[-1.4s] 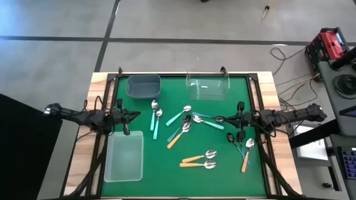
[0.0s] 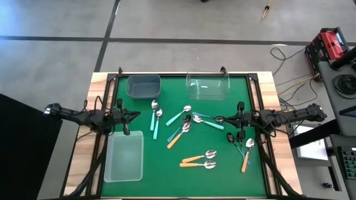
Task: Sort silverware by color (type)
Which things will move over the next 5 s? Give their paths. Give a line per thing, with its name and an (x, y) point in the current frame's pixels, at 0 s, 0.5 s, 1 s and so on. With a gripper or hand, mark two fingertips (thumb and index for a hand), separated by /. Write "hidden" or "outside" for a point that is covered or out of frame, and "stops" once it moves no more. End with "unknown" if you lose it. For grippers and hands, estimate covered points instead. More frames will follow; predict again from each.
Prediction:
robot's left gripper: (140, 113)/(140, 113) (140, 113)/(140, 113) (140, 113)/(140, 113) (140, 113)/(140, 113) (137, 110)/(137, 110) (136, 110)/(136, 110) (141, 114)/(141, 114) (143, 114)/(143, 114) (135, 97)/(135, 97) (138, 100)/(138, 100) (143, 101)/(143, 101)
robot's right gripper: (222, 122)/(222, 121) (222, 122)/(222, 121) (222, 122)/(222, 121) (222, 122)/(222, 121) (222, 121)/(222, 121) (222, 121)/(222, 121) (222, 121)/(222, 121) (221, 119)/(221, 119) (214, 118)/(214, 118) (209, 112)/(209, 111) (203, 109)/(203, 109)

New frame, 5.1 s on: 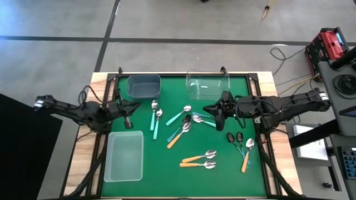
robot's left gripper: (141, 104)/(141, 104) (134, 108)/(134, 108) (131, 106)/(131, 106) (132, 106)/(132, 106) (136, 107)/(136, 107) (130, 96)/(130, 96) stops
robot's right gripper: (202, 109)/(202, 109) (198, 113)/(198, 113) (194, 116)/(194, 116) (198, 123)/(198, 123) (202, 114)/(202, 114) (205, 113)/(205, 113) (210, 118)/(210, 118) (202, 117)/(202, 117) (200, 119)/(200, 119) (210, 124)/(210, 123) (205, 124)/(206, 122)

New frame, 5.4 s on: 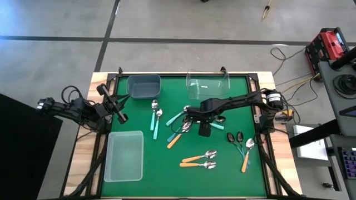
spoon with mint-green handle: (208, 122) (208, 122) (208, 122) (208, 123) (207, 123) (204, 122) (193, 122) (180, 120) (175, 109) (181, 97) (193, 88)
robot's right gripper: (204, 125)/(205, 120) (205, 125)/(206, 120) (207, 126)/(208, 121) (207, 125)/(207, 123) (206, 125)/(206, 124) (204, 123)/(204, 122) (192, 123)/(193, 122) (173, 121)/(173, 120) (166, 107)/(166, 106) (177, 87)/(178, 86) (200, 82)/(201, 81)

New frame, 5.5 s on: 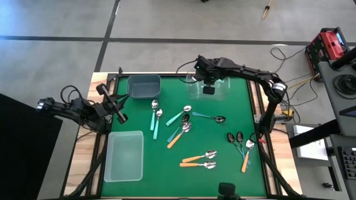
human hand: outside outside outside (233, 199)/(235, 196) (233, 198)/(235, 193) (230, 198)/(233, 192) (228, 197)/(231, 192) stops

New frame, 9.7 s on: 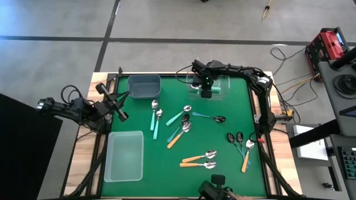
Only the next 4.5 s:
human hand: (227, 198)/(229, 192) (227, 198)/(229, 192) (228, 198)/(231, 192) (231, 198)/(234, 193) (236, 199)/(239, 195) outside outside outside outside outside

